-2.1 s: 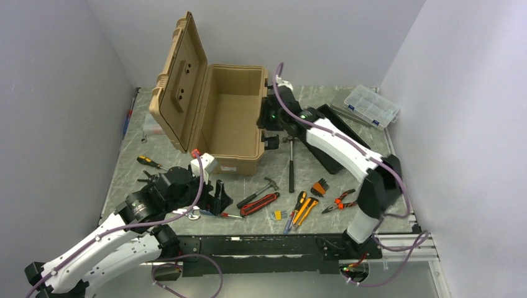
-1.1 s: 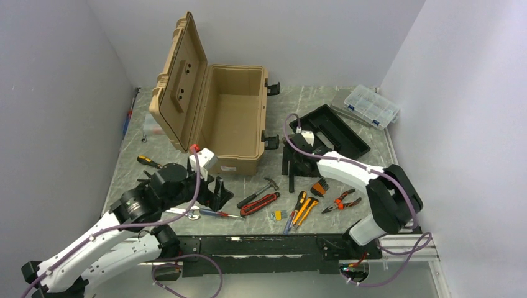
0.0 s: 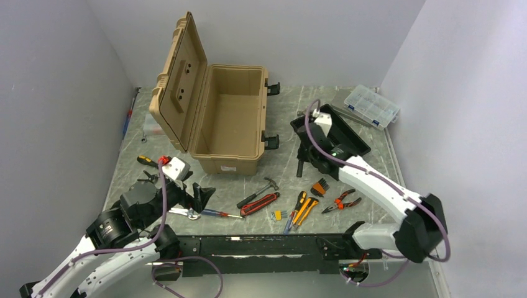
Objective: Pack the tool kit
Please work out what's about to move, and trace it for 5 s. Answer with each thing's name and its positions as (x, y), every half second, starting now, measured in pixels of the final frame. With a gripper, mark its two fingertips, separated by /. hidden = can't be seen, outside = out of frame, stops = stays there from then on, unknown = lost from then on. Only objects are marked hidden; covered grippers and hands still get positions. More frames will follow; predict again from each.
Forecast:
tan toolbox with hinged lid: (212, 107) (212, 107) (212, 107) (212, 107) (212, 107) (212, 107) (217, 108) (226, 109) (229, 107) stops
large claw hammer: (301, 142) (279, 94) (229, 99) (231, 109) (233, 119) (235, 123) (237, 124) (245, 126) (252, 127) stops
robot's left gripper: (194, 172)/(215, 187) (193, 172)/(214, 187) (194, 172)/(214, 188) (194, 172)/(214, 188) (197, 173)/(218, 189) (197, 179)/(215, 198) (118, 165)/(148, 165) (105, 155)/(135, 149) (121, 156)/(152, 152) (142, 151)/(173, 158) (152, 135)/(186, 147)
robot's right gripper: (302, 150)/(304, 150) (276, 106)/(278, 106) (228, 108)/(230, 108) (219, 119)/(227, 122) (216, 101)/(233, 105) (249, 96)/(273, 100) (258, 117)/(271, 119) (274, 121)/(280, 124) (272, 123)/(275, 129) (267, 109)/(274, 125) (276, 96)/(286, 113)

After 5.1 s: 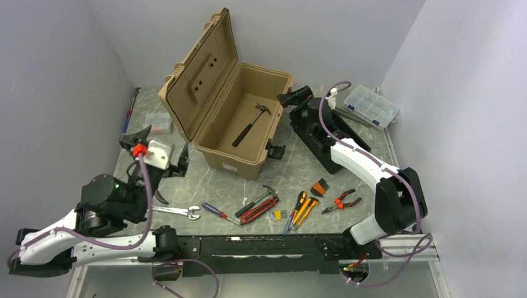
robot's left gripper: (154, 124)/(189, 138) (114, 65)/(158, 70) (89, 74)/(117, 59) (121, 122)/(130, 99) (139, 132)/(146, 112) (154, 126)/(159, 107) (161, 129)/(165, 112) (163, 127)/(166, 111) (166, 140)/(169, 124) (167, 143)/(172, 126) (155, 93)/(155, 93)
robot's right gripper: (279, 96)/(290, 113) (285, 96)/(298, 112) (290, 99)/(305, 113) (290, 101)/(306, 113) (290, 107)/(305, 119) (295, 105)/(309, 118) (295, 106)/(308, 119) stops

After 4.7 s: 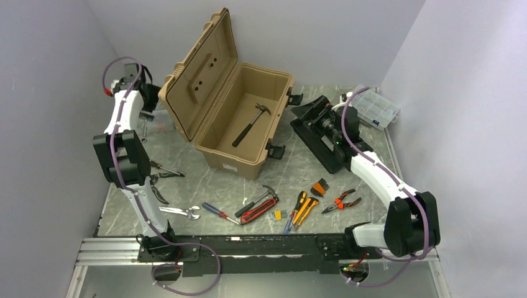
small clear plastic box: (161, 121) (160, 123) (160, 130) (160, 131) (161, 132) (161, 132) (160, 132) (157, 133) (159, 139) (162, 144) (163, 146)
robot's left gripper: (154, 117)/(159, 99) (159, 98)/(159, 98) (171, 124)/(171, 124) (164, 134)/(170, 121) (150, 121)/(163, 104) (153, 134)/(166, 118) (155, 141)/(168, 126) (157, 142)/(169, 128) (158, 147)/(169, 132) (151, 134)/(151, 134) (150, 144)/(162, 123)

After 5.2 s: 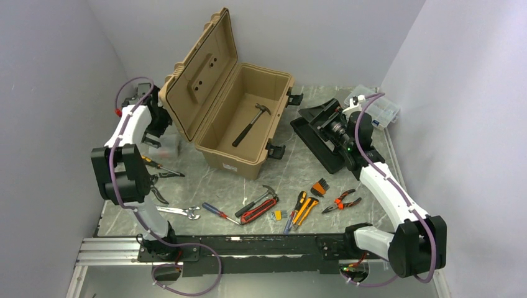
small clear plastic box: (163, 146) (164, 144) (163, 145) (158, 147) (142, 134) (144, 116) (197, 118) (238, 122) (246, 129) (247, 136) (247, 142)
robot's left gripper: (159, 145)/(169, 126) (167, 151)/(174, 132) (168, 155)/(172, 136) (169, 157)/(172, 139) (147, 147)/(153, 125) (140, 118)/(160, 106) (198, 121)/(219, 126) (226, 126)/(245, 136) (236, 127)/(254, 135) (236, 124)/(256, 133) (243, 133)/(264, 148)
robot's right gripper: (301, 110)/(311, 122) (300, 112)/(309, 124) (300, 112)/(309, 124) (301, 112)/(311, 124) (304, 112)/(313, 124) (308, 114)/(317, 125) (308, 117)/(318, 128) (308, 119)/(319, 131) (308, 126)/(319, 137) (303, 148)/(318, 158) (303, 151)/(319, 161)

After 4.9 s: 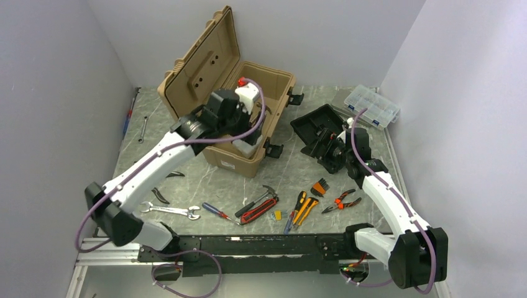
black and orange screwdriver: (297, 207) (297, 207) (297, 207) (297, 207) (297, 207) (297, 203) (295, 193) (288, 157) (264, 118) (242, 115) (238, 127)
robot's left gripper: (239, 120)/(261, 133) (252, 146)/(272, 162) (250, 143)/(265, 151) (235, 143)/(253, 153) (230, 132)/(253, 146) (236, 169)/(254, 186) (233, 189)/(248, 203) (234, 194)/(248, 207) (231, 200)/(245, 211) stops
robot's right gripper: (303, 150)/(318, 160) (317, 163)/(333, 174) (317, 167)/(334, 178) (308, 181)/(322, 188) (297, 195)/(308, 199) (297, 194)/(304, 196) (299, 180)/(302, 181) (295, 144)/(299, 145) (262, 98)/(266, 99) (244, 100)/(250, 103) (236, 99)/(251, 104)

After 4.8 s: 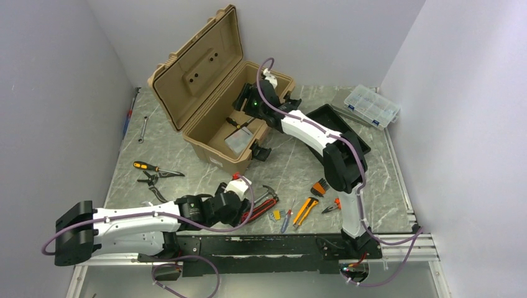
robot's left gripper: (228, 203)/(241, 212) (236, 201)/(247, 210) (243, 198)/(253, 206) (253, 202)/(256, 205) (253, 201)/(253, 201) (250, 198)/(250, 198) (244, 195)/(250, 200) (234, 202)/(243, 209) (246, 201)/(246, 201) stops
robot's right gripper: (235, 104)/(249, 110) (257, 83)/(274, 89) (287, 113)/(307, 118) (291, 153)/(310, 157) (278, 184)/(294, 186) (271, 183)/(283, 187) (267, 184)/(277, 189) (266, 185)/(275, 190) (264, 187)/(274, 191) (257, 186)/(265, 191) (256, 186)/(264, 191)

